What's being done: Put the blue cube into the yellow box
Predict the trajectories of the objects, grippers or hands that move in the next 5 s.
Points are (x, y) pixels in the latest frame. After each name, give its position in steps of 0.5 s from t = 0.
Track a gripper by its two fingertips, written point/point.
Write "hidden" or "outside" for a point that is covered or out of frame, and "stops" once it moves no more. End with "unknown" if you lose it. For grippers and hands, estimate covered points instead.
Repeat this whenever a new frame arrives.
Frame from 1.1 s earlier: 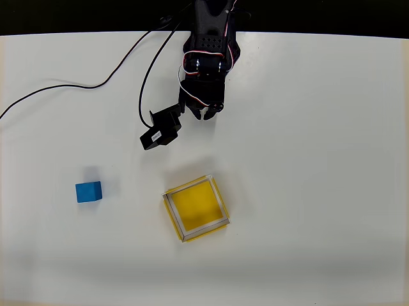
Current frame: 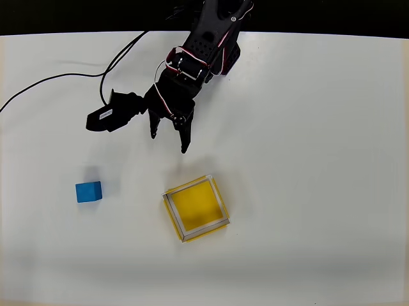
blue cube: (89, 192) (89, 192) (89, 192) (89, 192) (89, 192) (85, 193) (86, 195) (88, 197) (107, 214) (157, 235) (192, 227)
gripper: (156, 138)/(180, 152) (92, 151)/(114, 177) (76, 168)/(100, 197) (76, 177)/(100, 204) (72, 183)/(95, 210) (67, 189)/(86, 212) (66, 190)/(78, 204) (67, 191)/(78, 203) (87, 219)/(102, 230) (154, 258)/(174, 264) (183, 240)/(202, 243)

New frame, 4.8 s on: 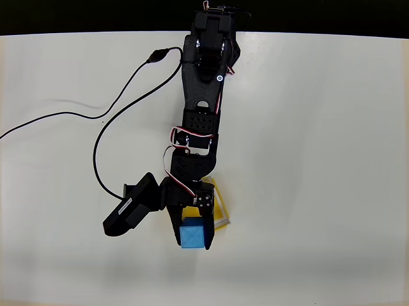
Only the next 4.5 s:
blue cube: (192, 233) (192, 218) (188, 213) (193, 205) stops
gripper: (181, 250)/(202, 253) (181, 230)/(200, 234) (175, 222)/(193, 227) (179, 223)/(201, 229) (172, 232)/(186, 235) (162, 185)/(162, 185) (191, 164)/(191, 164) (200, 129)/(200, 129) (201, 118)/(201, 118) (201, 118)/(201, 118)

